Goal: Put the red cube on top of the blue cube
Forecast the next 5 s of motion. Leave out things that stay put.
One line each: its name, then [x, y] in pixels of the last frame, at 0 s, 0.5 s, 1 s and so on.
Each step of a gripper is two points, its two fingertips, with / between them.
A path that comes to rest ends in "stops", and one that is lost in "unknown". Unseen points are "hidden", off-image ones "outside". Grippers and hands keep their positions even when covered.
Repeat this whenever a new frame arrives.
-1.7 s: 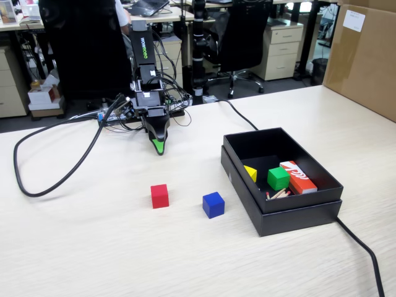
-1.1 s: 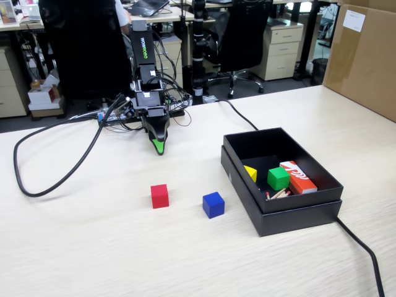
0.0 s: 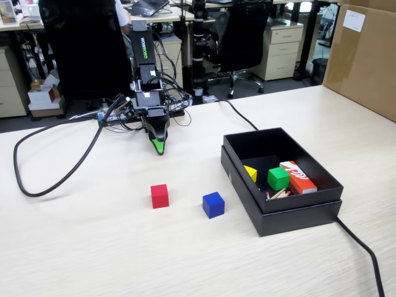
red cube: [160, 196] [160, 196] [160, 196] [160, 196] [160, 196] [160, 196] [160, 196] [160, 196] [162, 188] [166, 175] [186, 166]
black robot gripper: [160, 155]/[161, 141] [160, 155]/[161, 141] [160, 155]/[161, 141] [160, 153]/[162, 144] [160, 150]/[164, 148] [160, 160]/[163, 163] [160, 182]/[160, 187] [159, 192]/[159, 200] [161, 190]/[161, 198] [164, 180]/[166, 187] [183, 173]/[187, 178]

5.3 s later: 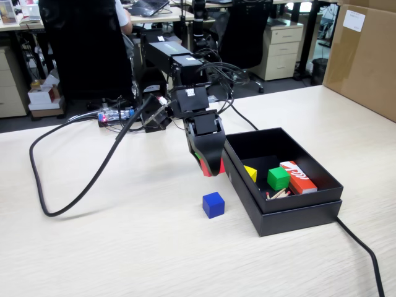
red cube: [212, 164] [212, 181] [213, 183] [211, 187] [213, 192] stops
black robot gripper: [207, 171]/[215, 176] [207, 186]/[215, 193] [207, 188]/[215, 195] [206, 191]/[213, 199] [207, 191]/[216, 199] [207, 186]/[221, 190] [194, 149]/[207, 144] [167, 142]/[174, 138] [166, 154]/[172, 143] [167, 156]/[170, 139] [167, 156]/[170, 139]

